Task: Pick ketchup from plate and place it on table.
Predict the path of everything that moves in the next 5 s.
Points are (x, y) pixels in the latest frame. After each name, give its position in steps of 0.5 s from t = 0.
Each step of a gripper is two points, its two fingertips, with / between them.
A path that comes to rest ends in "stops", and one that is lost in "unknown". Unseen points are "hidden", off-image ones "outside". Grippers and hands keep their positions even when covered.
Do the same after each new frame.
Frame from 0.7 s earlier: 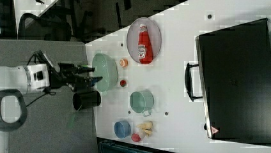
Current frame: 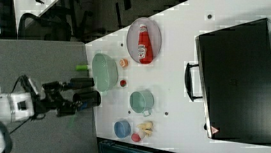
red ketchup bottle: (145, 46) (145, 46) (145, 46) (145, 46) (145, 44) (146, 39) (143, 38) (132, 38) (123, 44) (129, 63) (135, 82)
black two-finger gripper: (83, 85)/(97, 104) (107, 74)/(120, 87) (128, 64)/(138, 72) (135, 57)/(145, 62) (142, 50)/(150, 53) (146, 44)/(154, 45) (147, 44)/(153, 45) (138, 45)/(143, 45) (129, 52)/(134, 53) (135, 71)/(140, 73) (141, 91)/(146, 93)

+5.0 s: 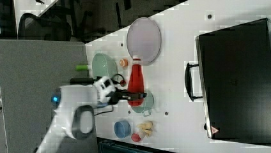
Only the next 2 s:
red ketchup bottle: (136, 83) (155, 84) (166, 85) stops
black two-finger gripper: (142, 93)/(147, 95) (155, 94)/(161, 96) (151, 94)/(157, 99) (118, 91)/(129, 103) (86, 89)/(100, 108)

